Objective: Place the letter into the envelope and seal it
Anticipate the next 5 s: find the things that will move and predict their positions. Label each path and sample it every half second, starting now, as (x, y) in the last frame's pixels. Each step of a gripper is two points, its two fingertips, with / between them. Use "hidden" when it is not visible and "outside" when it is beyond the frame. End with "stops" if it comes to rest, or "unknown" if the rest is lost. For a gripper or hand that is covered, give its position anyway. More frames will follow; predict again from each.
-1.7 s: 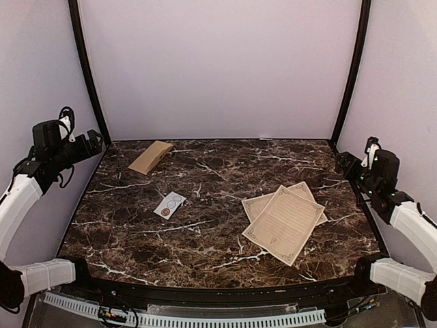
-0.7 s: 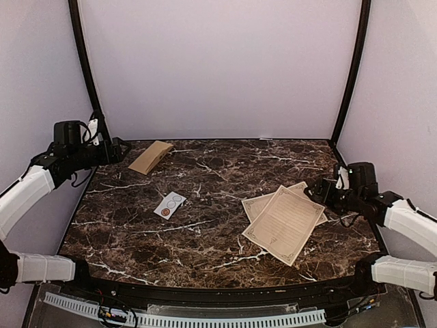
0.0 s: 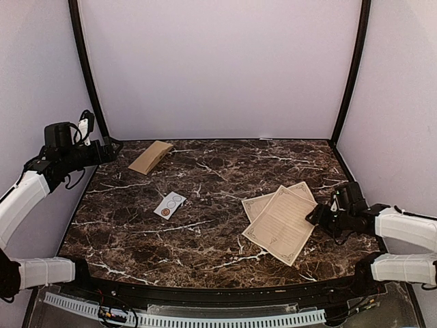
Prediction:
creased cream letter: (283, 225) (283, 224) (282, 224) (280, 222) (274, 213) (258, 196) (242, 217) (236, 251) stops
beige lined stationery sheet: (283, 210) (282, 210) (280, 210) (280, 209) (275, 200) (257, 181) (234, 205) (236, 226) stops
robot's left gripper: (103, 148)/(122, 144) (102, 149)/(122, 144) (102, 149)/(122, 144) (102, 149)/(122, 145) (103, 150)/(123, 145) (133, 155)/(147, 156) (168, 175)/(176, 178) (181, 205)/(192, 204) (184, 236)/(195, 231) (191, 236)/(199, 232) (196, 233)/(202, 230)
robot's right gripper: (307, 217)/(320, 226) (307, 218)/(315, 225) (306, 220)/(310, 224) (307, 221)/(307, 221) (308, 200)/(308, 200) (277, 179)/(277, 179) (252, 173)/(252, 173) (255, 193)/(261, 193) (252, 217)/(260, 217) (246, 221)/(255, 222) (244, 222)/(251, 222)

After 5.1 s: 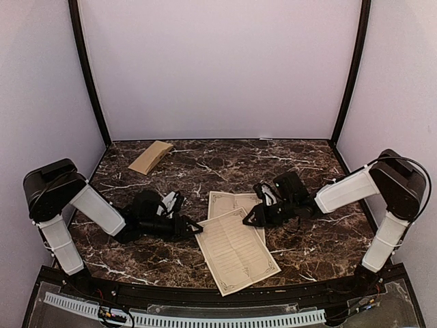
creased cream letter: (236, 251) (232, 233) (227, 214) (221, 197) (222, 190) (224, 187) (227, 184) (230, 186) (233, 189) (240, 194) (243, 204)
robot's left gripper: (196, 233)/(202, 230) (202, 227)/(202, 226) (203, 199)/(203, 199) (200, 172)/(200, 172) (197, 161)/(196, 161) (193, 154)/(193, 154) (193, 153)/(193, 153) (193, 152)/(193, 152) (191, 147)/(189, 149) (159, 123)/(157, 129) (196, 152)/(201, 161)
robot's right gripper: (244, 222)/(250, 222) (243, 222)/(249, 223) (244, 199)/(252, 200) (256, 186)/(262, 181) (254, 199)/(257, 192) (254, 203)/(254, 197) (254, 202)/(253, 199) (254, 202)/(253, 201) (254, 197)/(254, 197) (257, 193)/(257, 193) (252, 196)/(252, 196)

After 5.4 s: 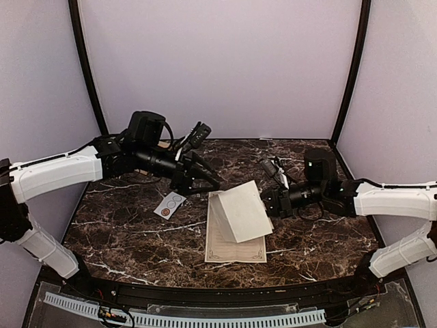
creased cream letter: (242, 212) (233, 218) (226, 216) (223, 196) (221, 175) (226, 174) (230, 172) (225, 182) (218, 198) (220, 202) (220, 202)
robot's left gripper: (216, 176)/(219, 188) (224, 202)/(224, 209) (222, 211)/(222, 211) (215, 178)/(215, 179) (208, 170)/(208, 170) (213, 176)/(213, 177) (214, 183)/(214, 185) (214, 185)/(214, 185) (218, 193)/(218, 193) stops
robot's right gripper: (245, 209)/(245, 209) (242, 213)/(242, 213) (242, 212)/(242, 212) (258, 187)/(261, 179) (251, 185)/(252, 177) (243, 167)/(243, 167) (250, 157)/(250, 157) (268, 153)/(270, 151) (253, 169)/(260, 163) (225, 199)/(230, 191) (224, 200)/(225, 198)

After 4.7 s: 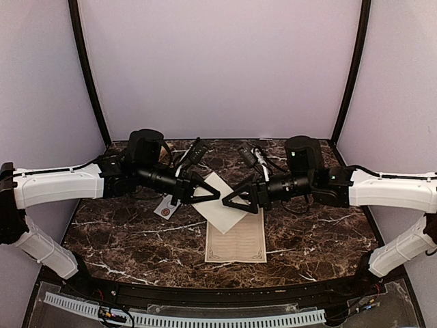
creased cream letter: (220, 202) (221, 202) (218, 209) (216, 214) (216, 215) (215, 202) (214, 176) (213, 164) (213, 166) (209, 196) (204, 208)
robot's left gripper: (219, 196)/(219, 196) (218, 192)/(219, 195) (196, 156)/(202, 171) (210, 180)/(208, 193) (212, 194)/(212, 196) (212, 188)/(212, 188) (197, 148)/(197, 148) (194, 145)/(194, 145) (190, 159)/(193, 163) (189, 157)/(198, 168) (209, 193)/(210, 197)
robot's right gripper: (223, 202)/(228, 195) (225, 198)/(225, 198) (224, 204)/(224, 204) (221, 210)/(221, 210) (220, 210)/(220, 210) (222, 206)/(225, 199) (231, 191)/(237, 181) (224, 178)/(225, 176) (225, 178)/(225, 178) (222, 205)/(222, 205) (220, 215)/(220, 215)

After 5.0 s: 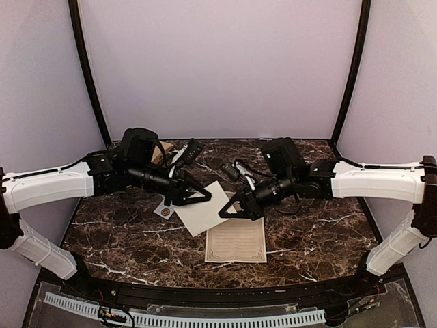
creased cream letter: (204, 208) (207, 189) (207, 175) (207, 167) (224, 159) (242, 162) (255, 172) (259, 175) (260, 175) (260, 177) (257, 180)
brown envelope: (151, 157) (151, 157) (151, 157) (151, 157) (151, 157) (151, 157) (151, 157) (151, 157) (149, 161) (140, 180) (149, 215)
robot's left gripper: (209, 194)/(210, 197) (208, 181)/(208, 181) (200, 152)/(200, 152) (198, 151)/(198, 151) (199, 157)/(203, 157) (177, 153)/(196, 155) (147, 159)/(164, 155) (149, 157)/(161, 157) (154, 164)/(154, 164) (136, 171)/(137, 171) (156, 217)/(157, 217)
robot's right gripper: (220, 215)/(220, 215) (226, 198)/(235, 188) (213, 184)/(218, 181) (209, 169)/(210, 169) (217, 164)/(217, 164) (248, 167)/(248, 167) (257, 175)/(257, 175) (261, 175)/(261, 175) (262, 175)/(262, 175) (263, 177)/(263, 177) (259, 180)/(259, 180)

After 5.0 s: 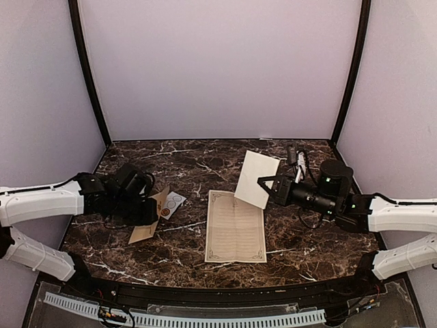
creased cream letter: (257, 180) (257, 182) (258, 183) (258, 185) (256, 188) (231, 198) (199, 214) (193, 229) (197, 235) (197, 239) (195, 240)
brown envelope: (150, 215) (174, 236) (178, 225) (179, 226) (175, 238) stops
white seal sticker sheet: (170, 205) (178, 207) (192, 203) (200, 201) stops
robot's left gripper: (156, 217)/(157, 217) (187, 240)/(187, 240) (207, 231)/(207, 231) (174, 227)/(175, 227) (183, 242)/(201, 239) (156, 220)/(173, 215) (145, 239)/(159, 234) (150, 237)/(161, 234) (152, 240)/(162, 237) (157, 239)/(165, 237) (159, 239)/(166, 237)
robot's right gripper: (259, 180)/(259, 180) (259, 183)/(259, 183) (260, 183)/(260, 183) (260, 184)/(260, 184) (259, 190)/(259, 190) (239, 197)/(239, 197) (196, 216)/(196, 216) (191, 228)/(191, 228) (201, 234)/(201, 234) (202, 239)/(202, 239) (197, 239)/(197, 239)

